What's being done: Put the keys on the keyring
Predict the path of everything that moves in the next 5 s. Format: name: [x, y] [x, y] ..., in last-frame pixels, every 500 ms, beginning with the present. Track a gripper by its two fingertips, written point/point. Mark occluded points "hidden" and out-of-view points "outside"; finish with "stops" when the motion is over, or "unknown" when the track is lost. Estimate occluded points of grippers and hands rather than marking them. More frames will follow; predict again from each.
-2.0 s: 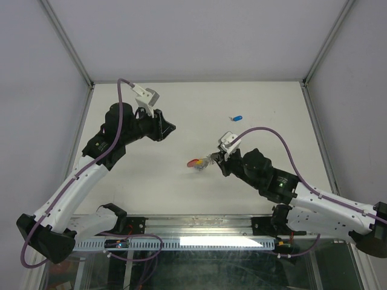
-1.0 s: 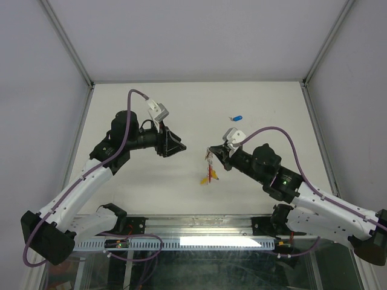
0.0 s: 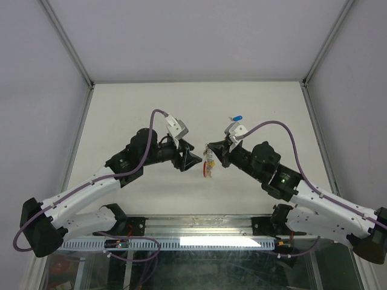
red-handled metal keyring with keys: [208, 163] [205, 159] [207, 160] [207, 160] [208, 160] [209, 161] [210, 164] [206, 160] [198, 149] [196, 144] [196, 142]
robot's left gripper: [195, 148]/[202, 159] [198, 148]/[205, 157] [200, 151]/[205, 158] [203, 155]/[204, 156] [204, 154]/[205, 155] [205, 155]/[206, 155] [207, 159]/[207, 160] [202, 159]/[203, 159] [194, 146]/[194, 147] [190, 142]/[190, 143] [190, 141]/[190, 142]
robot's right gripper: [209, 144]/[209, 144] [208, 143]/[208, 143] [208, 143]/[208, 143] [208, 143]/[208, 143] [201, 142]/[201, 142] [211, 143]/[216, 138] [218, 147]/[224, 142] [219, 145]/[225, 145] [222, 143]/[228, 144] [219, 139]/[224, 140] [211, 142]/[216, 142]

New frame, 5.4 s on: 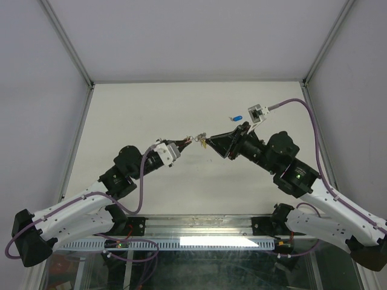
robot's right gripper: [206, 139]/[210, 137] [198, 138]/[203, 136] [194, 136]/[198, 135] [196, 134]/[199, 133] [194, 133]/[197, 132] [194, 132]/[196, 131] [193, 132]/[195, 132] [194, 131]/[194, 131] [198, 132]/[198, 132] [202, 129]/[202, 129] [200, 126]/[200, 126]

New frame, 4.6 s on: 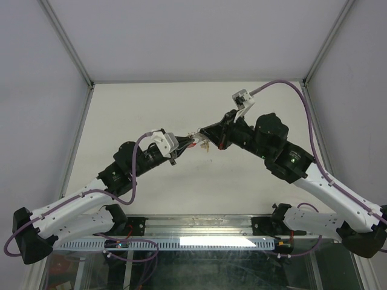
red-handled metal keyring with keys: [198, 138] [198, 138] [198, 140] [192, 140] [206, 145] [203, 157] [200, 162] [200, 163] [201, 164] [202, 167] [200, 168]
robot's left gripper: [193, 137]/[194, 138] [193, 137]/[194, 138] [194, 138]/[195, 139] [190, 133]/[195, 142] [177, 119]/[186, 133] [194, 138]/[195, 149] [194, 142]/[195, 151] [196, 142]/[197, 149] [199, 144]/[199, 148] [200, 148]/[200, 149] [198, 148]/[198, 149]
robot's right gripper: [202, 128]/[202, 128] [198, 125]/[198, 125] [196, 126]/[196, 126] [201, 121]/[201, 121] [211, 128]/[211, 128] [203, 141]/[203, 141] [201, 143]/[201, 143] [201, 143]/[201, 143] [200, 145]/[200, 145] [201, 146]/[201, 146] [204, 150]/[205, 143]

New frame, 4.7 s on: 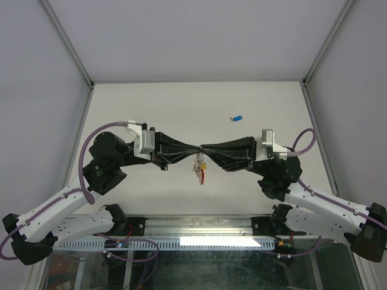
red-handled metal keyring with keys: [200, 167] [200, 169] [199, 169] [198, 168] [203, 164] [209, 163] [214, 165] [211, 165] [207, 161] [205, 165] [205, 164]
robot's left gripper: [200, 148]/[200, 149] [198, 148]/[198, 149] [199, 152]/[199, 152] [199, 152]/[199, 153] [196, 139]/[198, 164] [190, 123]/[201, 145] [193, 123]/[204, 143] [191, 119]/[203, 136] [188, 131]/[192, 148] [197, 136]/[199, 150] [203, 141]/[204, 152]
robot's right gripper: [201, 147]/[201, 145] [203, 149]/[204, 143] [199, 151]/[200, 144] [201, 152]/[201, 152] [203, 150]/[203, 150] [212, 147]/[212, 147] [218, 149]/[218, 149] [216, 148]/[216, 148] [213, 146]/[213, 146] [210, 146]/[210, 146] [209, 146]/[209, 146]

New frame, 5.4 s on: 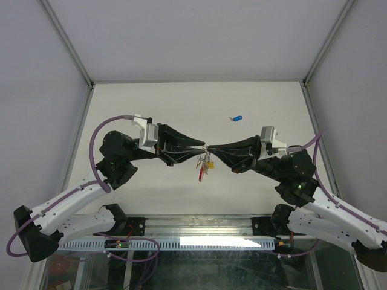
red-handled metal keyring with keys: [204, 164] [205, 167] [204, 169] [204, 172] [204, 171] [211, 166] [225, 162] [246, 160] [254, 164] [260, 163] [266, 165]
robot's left gripper: [205, 143]/[205, 149] [206, 147]/[206, 148] [206, 149]/[206, 150] [206, 152]/[206, 153] [206, 149]/[206, 155] [193, 122]/[200, 146] [202, 113]/[214, 122] [211, 119]/[224, 122] [220, 119]/[232, 119] [225, 117]/[237, 117] [226, 119]/[237, 120]
robot's right gripper: [208, 147]/[208, 147] [207, 147]/[207, 147] [208, 150]/[208, 148] [206, 156]/[207, 151] [206, 154]/[206, 154] [214, 150]/[214, 150] [234, 147]/[234, 147] [246, 144]/[246, 144] [271, 148]/[271, 148] [273, 150]/[273, 150] [275, 151]/[275, 151]

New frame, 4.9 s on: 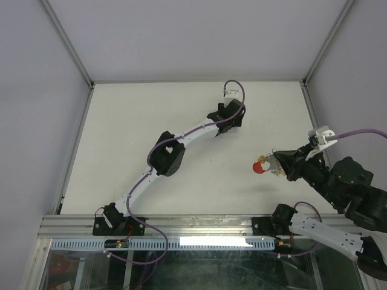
red-handled metal keyring with keys: [268, 164] [264, 166] [260, 169] [258, 169] [256, 168] [250, 169] [250, 168] [249, 168] [248, 168] [245, 169] [243, 170]
key with blue tag: hidden hidden [236, 120] [222, 136] [206, 154] [199, 165] stops
robot's left gripper: [226, 119]/[237, 120] [228, 118]/[236, 118] [231, 118]/[234, 118] [224, 125]/[225, 126] [197, 153]/[202, 155] [190, 153]/[200, 156] [188, 156]/[201, 161] [189, 163]/[197, 169] [193, 163]/[198, 167] [194, 165]/[197, 167] [195, 167]/[195, 167]
robot's right gripper: [275, 151]/[275, 151] [275, 152]/[275, 152] [274, 153]/[274, 153] [274, 153]/[274, 153] [271, 154]/[271, 154] [262, 154]/[262, 154] [259, 155]/[259, 155] [256, 155]/[256, 155] stops

